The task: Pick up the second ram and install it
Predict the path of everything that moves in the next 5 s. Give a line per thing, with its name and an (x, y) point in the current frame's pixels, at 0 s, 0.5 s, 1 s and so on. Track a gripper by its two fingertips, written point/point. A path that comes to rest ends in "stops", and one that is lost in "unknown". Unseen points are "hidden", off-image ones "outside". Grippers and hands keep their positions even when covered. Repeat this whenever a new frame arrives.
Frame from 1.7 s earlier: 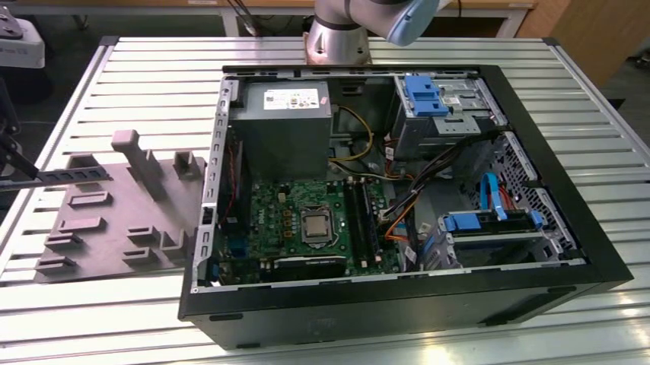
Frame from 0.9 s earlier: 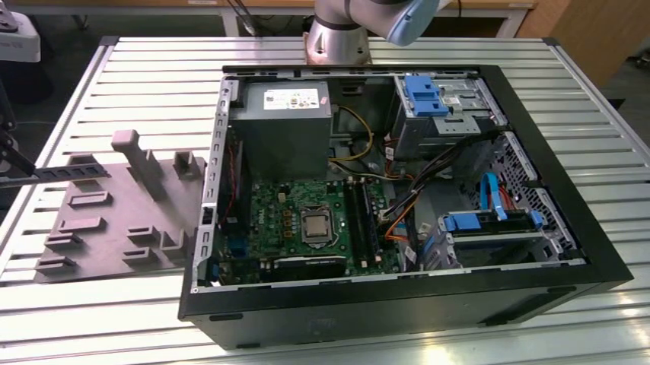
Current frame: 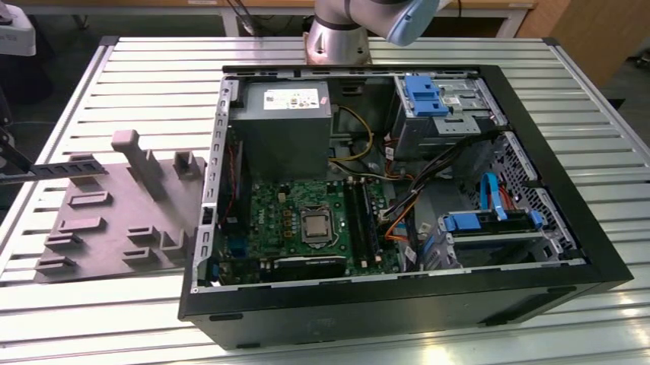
RAM stick: (42, 172) (40, 171) (38, 169) (37, 167) (34, 165) (32, 163) (30, 161) (28, 159) (26, 157) (24, 155) (22, 153)
gripper: (20, 176)/(20, 177) (18, 174)/(17, 175) (16, 172)/(15, 173) (14, 170)/(13, 171) (12, 169)/(11, 170) (10, 167)/(10, 168) (8, 165)/(7, 166) (5, 163)/(5, 164) (3, 161)/(3, 162) (1, 160)/(1, 161) outside

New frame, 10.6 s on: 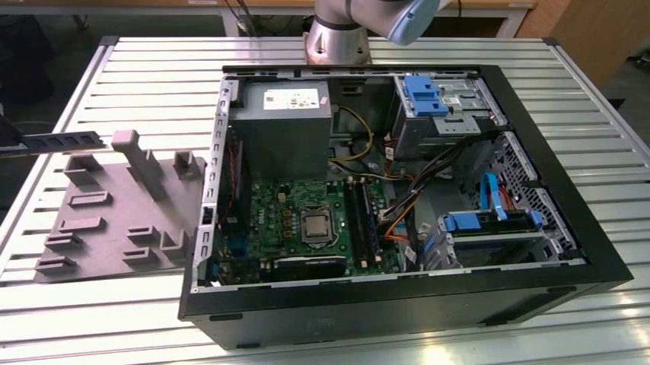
RAM stick: (34, 144) (37, 144) (40, 144) (43, 144) (46, 144) (49, 144) (53, 144) (57, 144) (60, 144) (63, 144) (67, 144)
gripper: (9, 148)/(9, 149) (12, 148)/(11, 149) (15, 148)/(15, 149) (19, 148)/(19, 149) (23, 147)/(22, 148) (26, 147)/(26, 148) (30, 147)/(29, 148) (34, 147)/(33, 148) (37, 147)/(37, 148) (41, 147)/(41, 148) (45, 147)/(45, 148)

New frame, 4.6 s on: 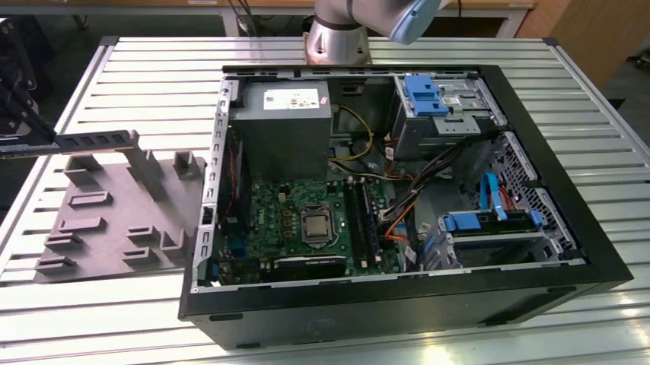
RAM stick: (64, 144) (67, 144) (71, 143) (74, 143) (77, 143) (81, 143) (84, 143) (87, 143) (91, 143) (94, 143) (98, 142)
gripper: (42, 147)/(42, 148) (46, 146)/(46, 148) (50, 146)/(50, 147) (54, 146)/(54, 147) (57, 146)/(57, 147) (61, 146)/(60, 147) (64, 146)/(64, 147) (68, 146)/(67, 147) (71, 146)/(71, 147) (75, 145)/(75, 146) (79, 145)/(78, 146)

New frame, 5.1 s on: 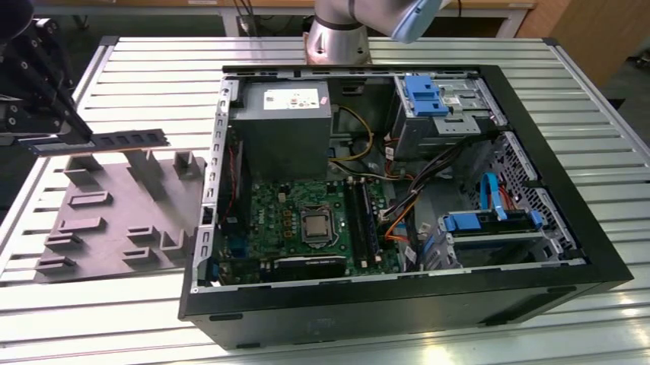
RAM stick: (99, 142) (102, 142) (107, 142) (111, 142) (114, 142) (119, 142) (123, 141) (127, 141) (132, 141) (136, 141) (140, 141)
gripper: (79, 145)/(79, 146) (83, 145)/(83, 146) (88, 145)/(88, 146) (92, 145)/(92, 146) (97, 145)/(97, 146) (102, 144)/(101, 145) (106, 144)/(106, 145) (111, 144)/(110, 145) (115, 144)/(115, 145) (120, 144)/(120, 145) (125, 143)/(125, 145)

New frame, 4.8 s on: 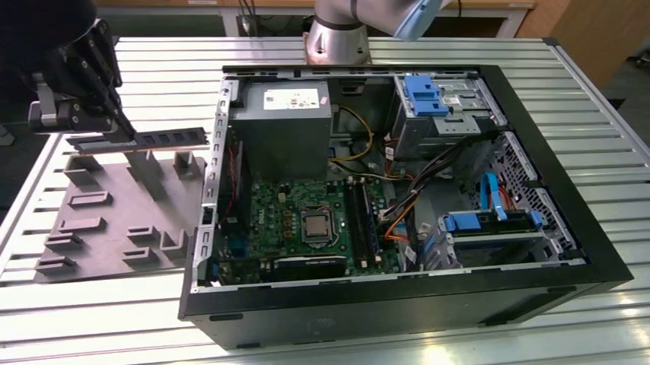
RAM stick: (138, 141) (142, 141) (147, 141) (152, 140) (157, 140) (161, 140) (166, 140) (171, 140) (175, 139) (180, 139) (185, 139)
gripper: (123, 144)/(123, 145) (128, 143)/(128, 144) (133, 143)/(132, 144) (137, 143)/(137, 144) (142, 143)/(142, 144) (147, 143)/(147, 144) (152, 142)/(152, 144) (157, 142)/(157, 143) (161, 142)/(161, 143) (166, 142)/(166, 143) (170, 142)/(170, 143)

